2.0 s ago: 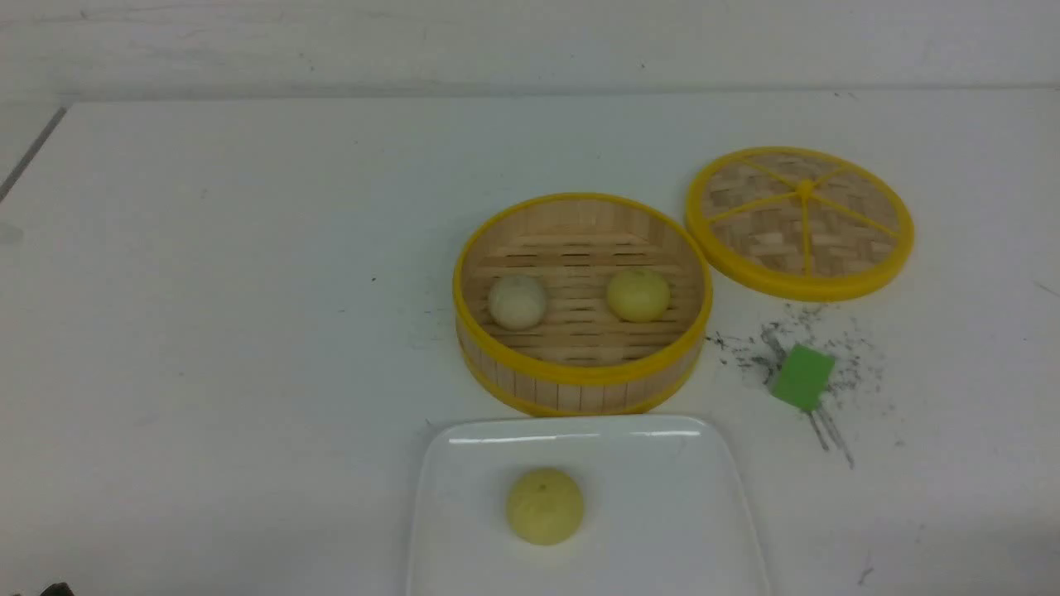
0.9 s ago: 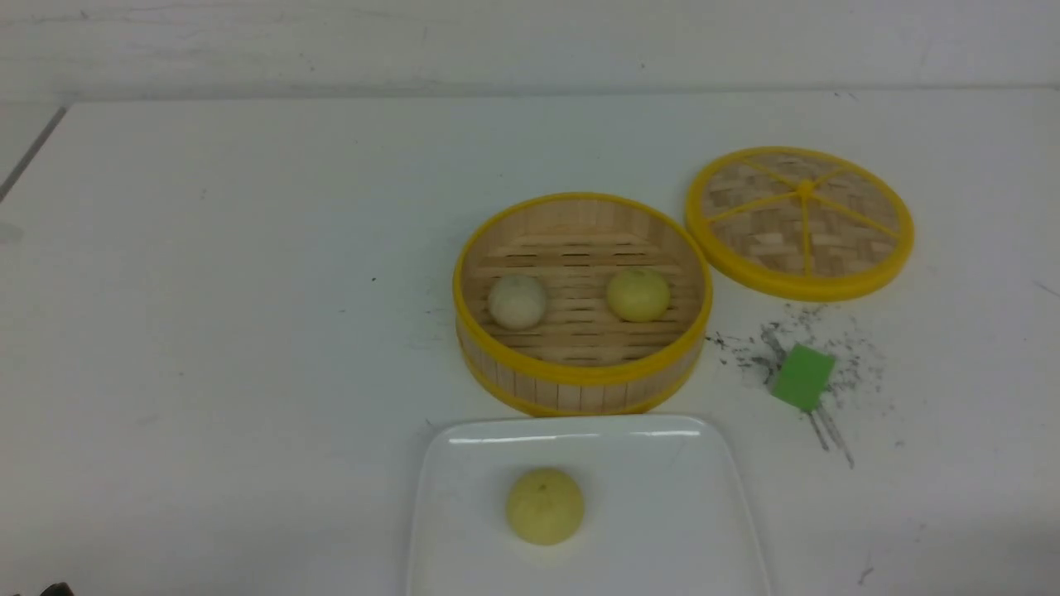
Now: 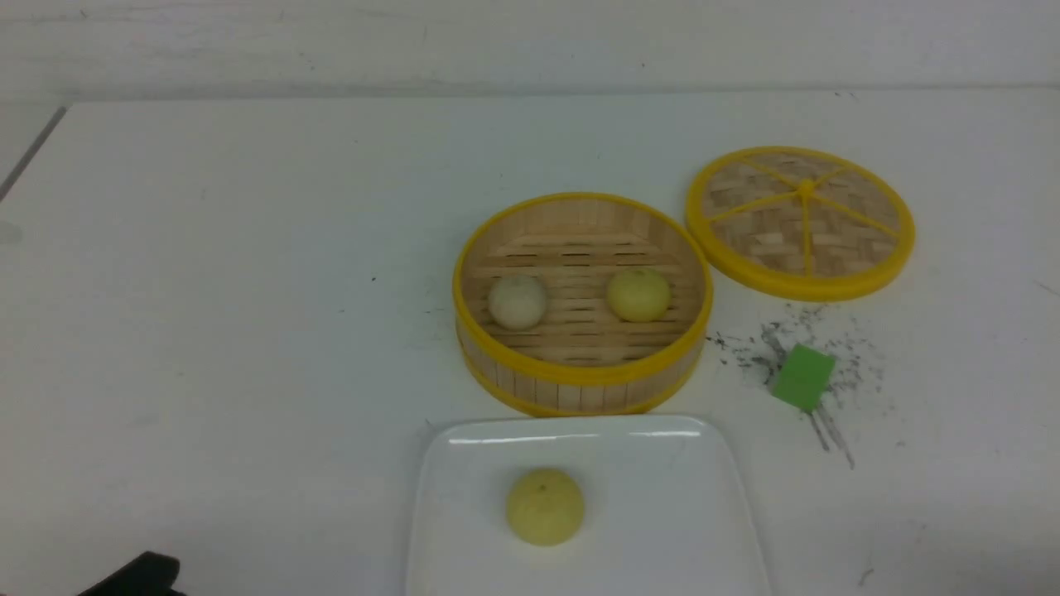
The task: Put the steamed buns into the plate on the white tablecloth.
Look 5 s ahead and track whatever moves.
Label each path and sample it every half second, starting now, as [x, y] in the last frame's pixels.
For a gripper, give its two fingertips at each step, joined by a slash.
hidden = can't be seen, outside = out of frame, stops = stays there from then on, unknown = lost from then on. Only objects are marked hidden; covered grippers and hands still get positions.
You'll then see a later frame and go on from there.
yellow steamed bun: [638, 295] [638, 295] [638, 295] [642, 295] [646, 296] [648, 386] [649, 535] [651, 568] stops
robot's left gripper: outside/[157, 571] [149, 496]/[149, 495] [238, 549]/[238, 549] [240, 543]/[245, 541] [237, 533]/[245, 529] [231, 530]/[242, 525] [229, 512]/[243, 506] [220, 417]/[269, 395] [364, 223]/[365, 222] [512, 256]/[543, 255] [507, 291]/[547, 296]
robot's right gripper: outside outside [805, 353]/[807, 353] [633, 275]/[666, 264] [622, 291]/[651, 278] [708, 220]/[713, 219] [639, 547]/[658, 537] [707, 386]/[763, 352] outside outside [1058, 481]/[1058, 480]

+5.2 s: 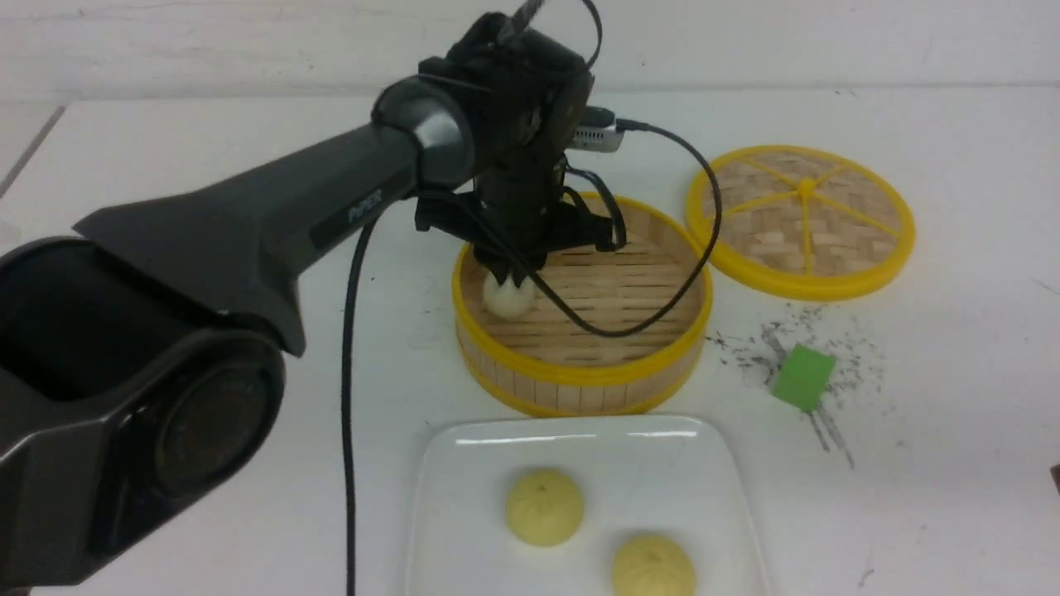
white steamed bun: [508, 293] [480, 242] [453, 420] [455, 515] [462, 526] stops
robot's left gripper: [521, 278]/[526, 278] outside [441, 489]/[448, 490] [446, 486]/[495, 486] [437, 433]/[504, 433] [438, 433]/[503, 433] [457, 432]/[483, 432] [458, 432]/[482, 433] [422, 432]/[423, 432] [308, 381]/[309, 381] [285, 492]/[285, 492]
robot's right gripper: [1057, 481]/[1058, 480] [1057, 482]/[1058, 481] [1048, 486]/[1053, 485] [1049, 487]/[1056, 485] outside outside outside outside outside outside outside

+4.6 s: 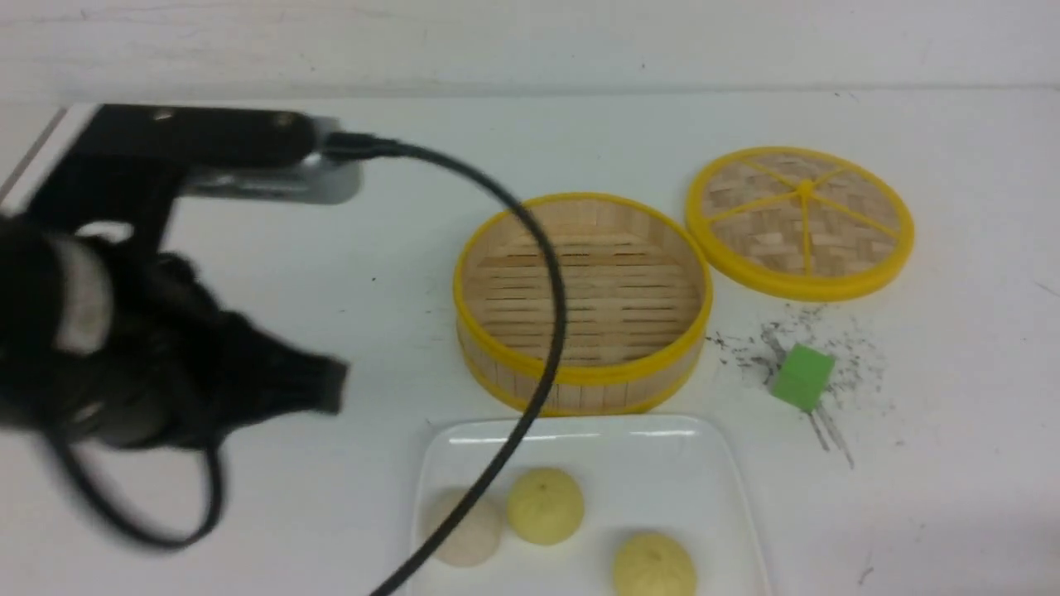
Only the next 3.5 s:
robot's left gripper: [259, 393]/[260, 393] [294, 489]/[294, 489] [301, 538]/[303, 539] [219, 499]/[223, 500] outside outside stops

